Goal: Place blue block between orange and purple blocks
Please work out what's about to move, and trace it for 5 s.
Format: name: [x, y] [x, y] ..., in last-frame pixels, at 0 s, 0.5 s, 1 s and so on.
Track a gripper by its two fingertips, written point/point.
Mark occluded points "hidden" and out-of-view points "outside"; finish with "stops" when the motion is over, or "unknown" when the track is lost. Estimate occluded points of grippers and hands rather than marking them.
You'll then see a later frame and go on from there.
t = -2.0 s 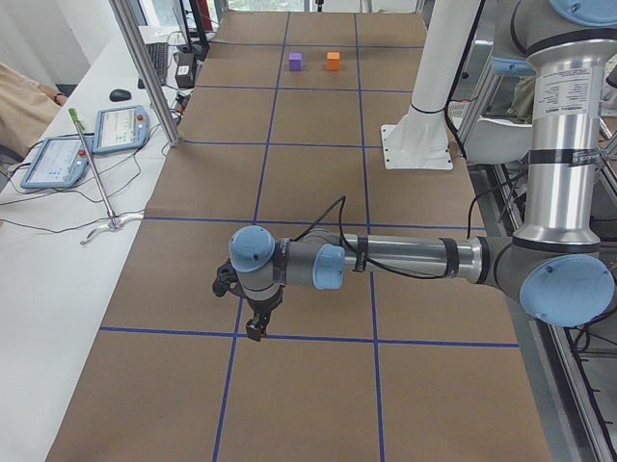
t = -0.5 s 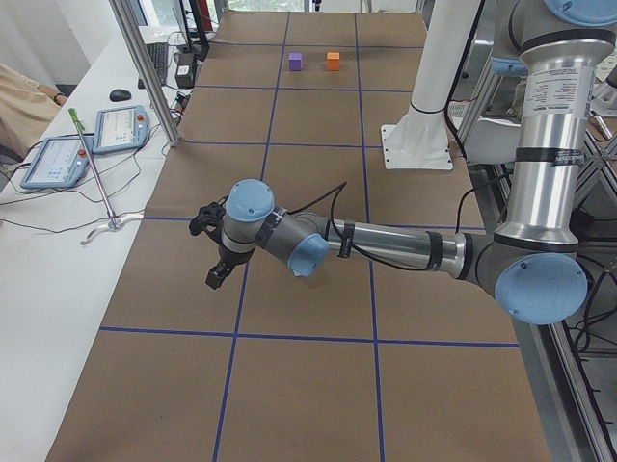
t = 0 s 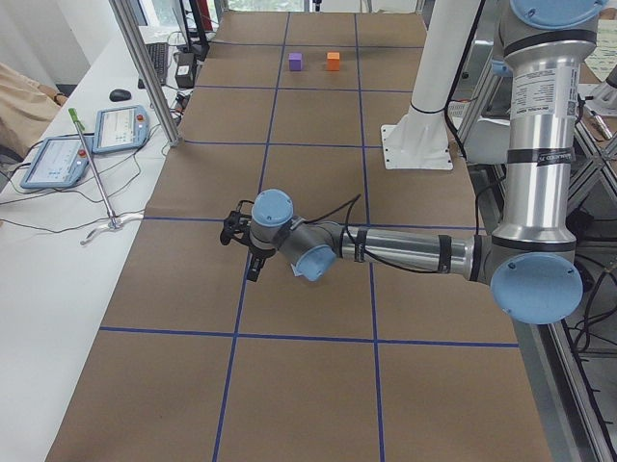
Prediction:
blue block: [301, 263] [301, 263] [301, 263] [301, 263] [301, 263] [301, 263] [296, 247] [291, 232] [289, 196] [290, 147] [299, 139]
robot's left gripper: [253, 275]/[264, 248] [282, 269]/[280, 242] [304, 273]/[300, 248] [315, 272]/[310, 247] [310, 268]/[306, 244] [305, 273]/[303, 250] [303, 277]/[302, 256] [295, 258]/[296, 244] [282, 194]/[283, 183] [289, 152]/[291, 143] [297, 144]/[299, 136]

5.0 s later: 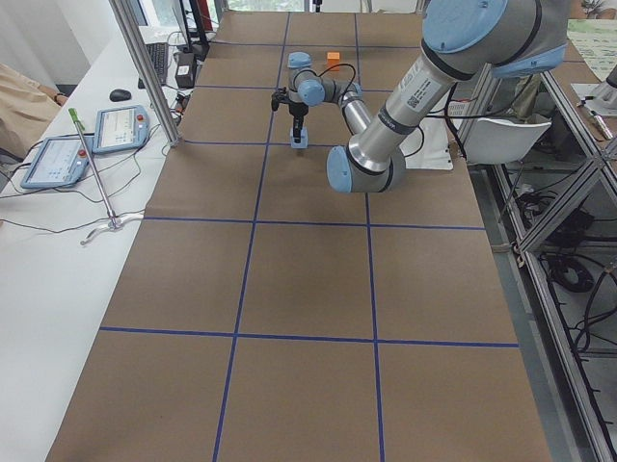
blue block: [299, 139] [299, 139] [299, 140] [299, 141] [299, 141] [299, 141] [299, 141] [299, 141] [298, 135] [295, 102] [291, 69]
robot's left gripper: [297, 144]/[299, 136] [297, 145]/[299, 136] [277, 137]/[284, 124] [234, 165]/[248, 150] [203, 249]/[222, 227] [214, 334]/[232, 302] [235, 344]/[249, 309] [236, 345]/[251, 310] [236, 344]/[250, 310] [238, 346]/[252, 311] [243, 344]/[252, 308]
robot's right gripper: [319, 15]/[316, 8] [318, 15]/[315, 7] [306, 13]/[305, 6] [292, 39]/[293, 33] [295, 87]/[299, 78] [300, 119]/[304, 108] [299, 141]/[302, 127] [299, 149]/[302, 135] [299, 149]/[301, 138] [286, 123]/[288, 116] [280, 70]/[280, 64]

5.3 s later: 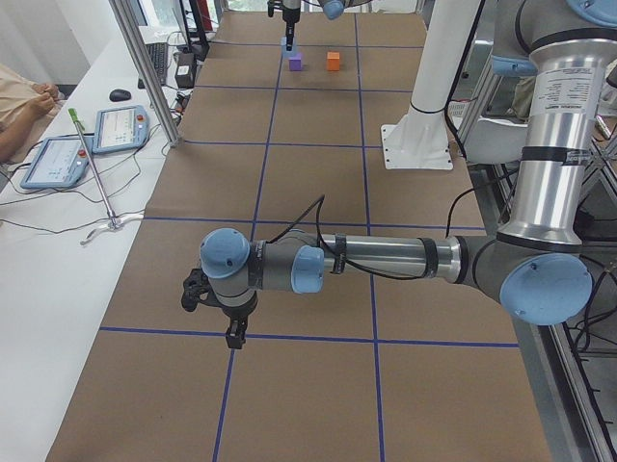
blue block: [288, 46] [298, 48] [308, 49] [311, 53] [313, 58] [315, 63] stops
robot's right gripper: [291, 54]/[291, 47] [307, 51]/[308, 46] [310, 54]/[312, 49] [312, 58]/[313, 54] [314, 65]/[316, 60] [316, 65]/[316, 57] [311, 47]/[311, 39] [314, 21]/[312, 13] [316, 14]/[313, 5] stops

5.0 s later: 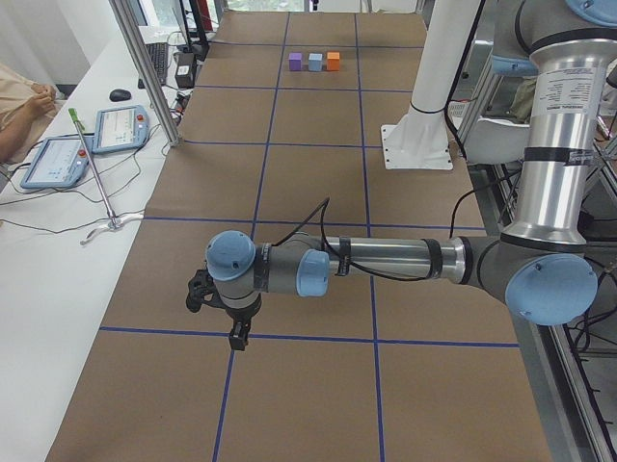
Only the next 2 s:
robot's left gripper: [244, 342]/[253, 307] [251, 347]/[260, 312] [261, 358]/[272, 322] [264, 362]/[275, 326] [268, 365]/[278, 329]

